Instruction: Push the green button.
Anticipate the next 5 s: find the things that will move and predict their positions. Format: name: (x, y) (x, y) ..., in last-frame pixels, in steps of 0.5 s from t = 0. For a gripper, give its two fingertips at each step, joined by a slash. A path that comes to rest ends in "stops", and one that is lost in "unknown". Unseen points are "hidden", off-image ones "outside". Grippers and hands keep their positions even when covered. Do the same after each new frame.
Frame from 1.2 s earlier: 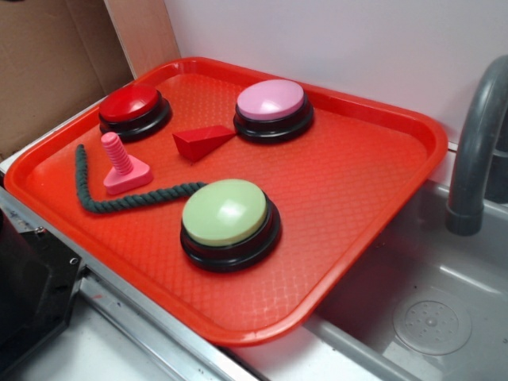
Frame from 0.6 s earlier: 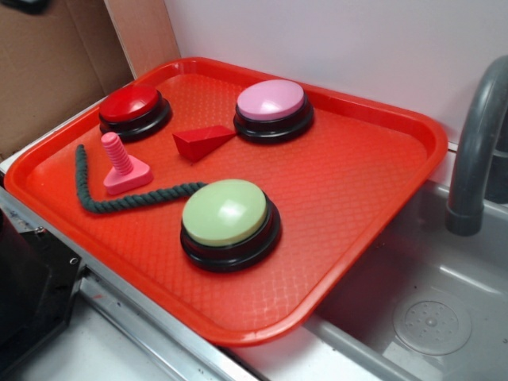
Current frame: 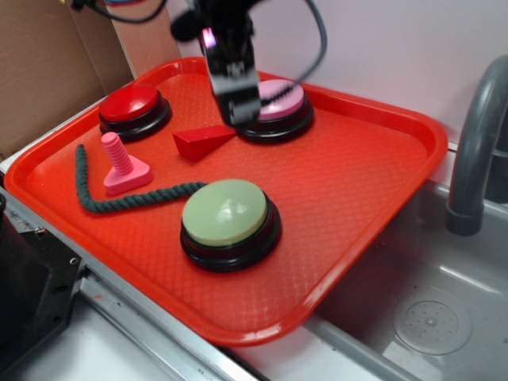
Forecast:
robot's right gripper: (232, 72)/(249, 124) (213, 180)/(227, 232) (151, 162)/(172, 214) (157, 169)/(178, 218) (198, 192)/(223, 235) (220, 194)/(247, 234) (179, 170)/(206, 215) (166, 163)/(193, 204) (154, 148)/(182, 194) (146, 141)/(176, 187) (139, 140)/(171, 186)

